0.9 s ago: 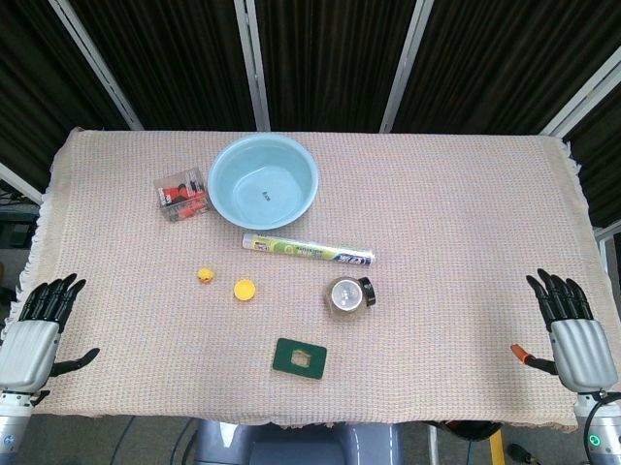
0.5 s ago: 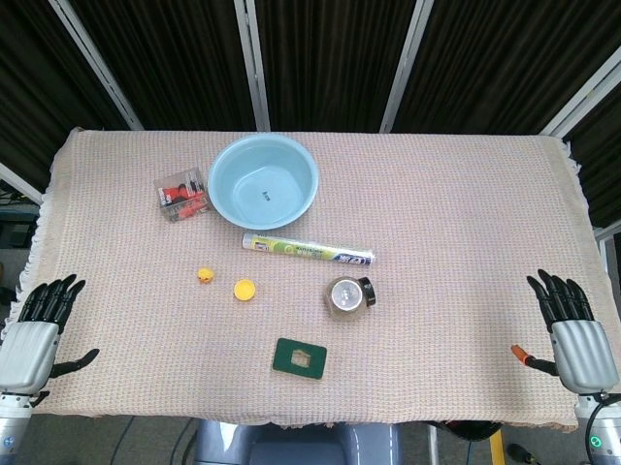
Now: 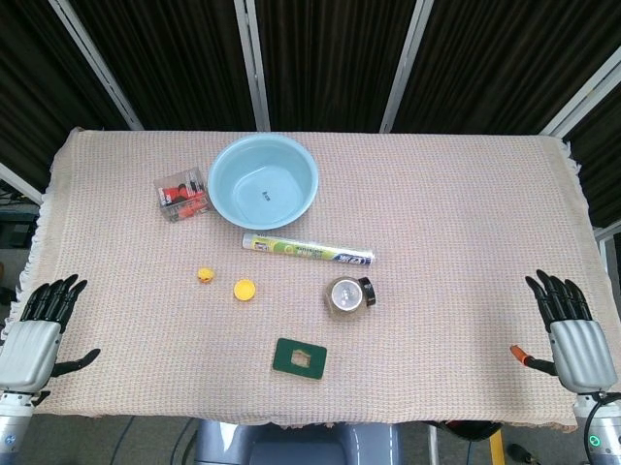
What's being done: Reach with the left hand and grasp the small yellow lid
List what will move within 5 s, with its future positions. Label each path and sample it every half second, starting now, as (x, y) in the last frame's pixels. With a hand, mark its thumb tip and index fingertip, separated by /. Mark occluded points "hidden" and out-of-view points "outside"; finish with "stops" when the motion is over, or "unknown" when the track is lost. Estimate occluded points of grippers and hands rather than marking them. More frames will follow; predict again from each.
small yellow toy duck: (205, 275) (205, 275) (205, 275) (205, 275) (205, 275) (205, 275) (206, 274) (213, 271) (240, 285) stops
left robot hand: (100, 350)/(87, 281) (111, 334)/(103, 270) (140, 308)/(139, 265) (179, 286)/(179, 256) (203, 286)/(202, 258) (209, 287)/(206, 262) (209, 281)/(209, 265) (219, 278)/(218, 264) (244, 293)/(245, 278) (245, 294)/(246, 281) (250, 294)/(254, 266)

